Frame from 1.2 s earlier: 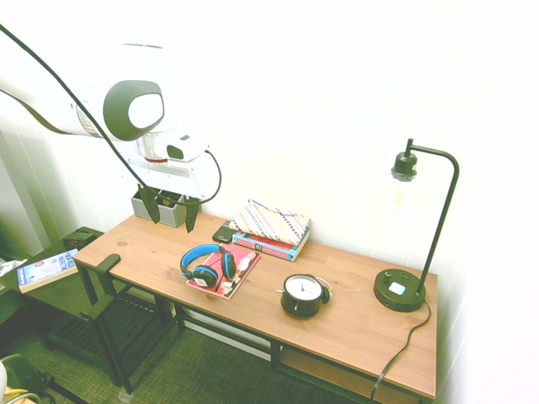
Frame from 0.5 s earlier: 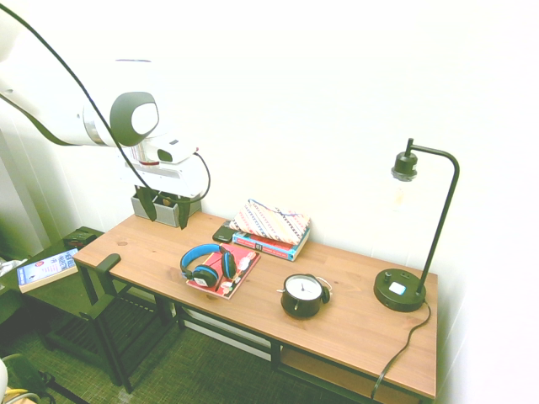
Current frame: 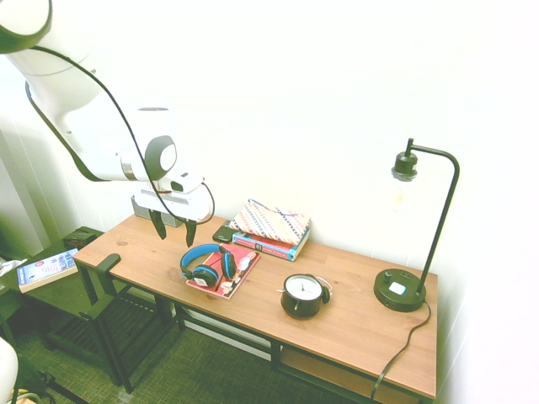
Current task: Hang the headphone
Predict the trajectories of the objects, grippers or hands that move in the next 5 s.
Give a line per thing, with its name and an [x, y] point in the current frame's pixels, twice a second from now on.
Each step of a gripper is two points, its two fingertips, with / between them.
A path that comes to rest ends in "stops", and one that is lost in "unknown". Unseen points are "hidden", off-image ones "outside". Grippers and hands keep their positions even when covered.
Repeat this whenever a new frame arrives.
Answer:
blue and black headphones: [208, 266] [208, 266] [207, 267] [206, 268] [205, 268] [153, 248] [101, 228] [74, 242] [65, 284] [68, 308] [82, 311]
gripper: [251, 264]/[245, 251] [256, 281]/[250, 267] [259, 288]/[253, 275] [260, 286]/[257, 277] [256, 282]/[255, 280] [246, 254]/[246, 254] [202, 203]/[202, 203] [156, 210]/[156, 210] [163, 241]/[163, 241] [168, 260]/[168, 260] [175, 267]/[175, 267]

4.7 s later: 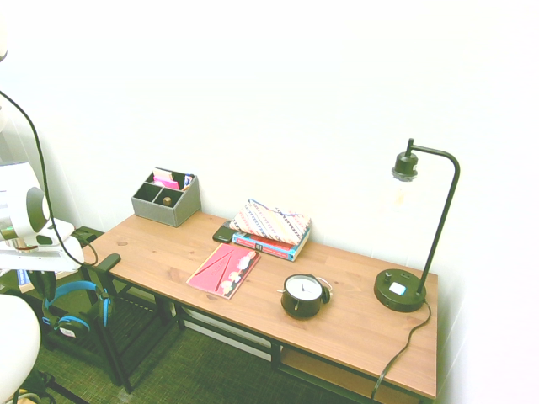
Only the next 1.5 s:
blue and black headphones: [77, 310] [86, 313] [93, 318] [99, 324]
gripper: [172, 264]/[172, 264] [180, 271]/[180, 271] [186, 275]/[186, 275] [190, 261]/[187, 258]

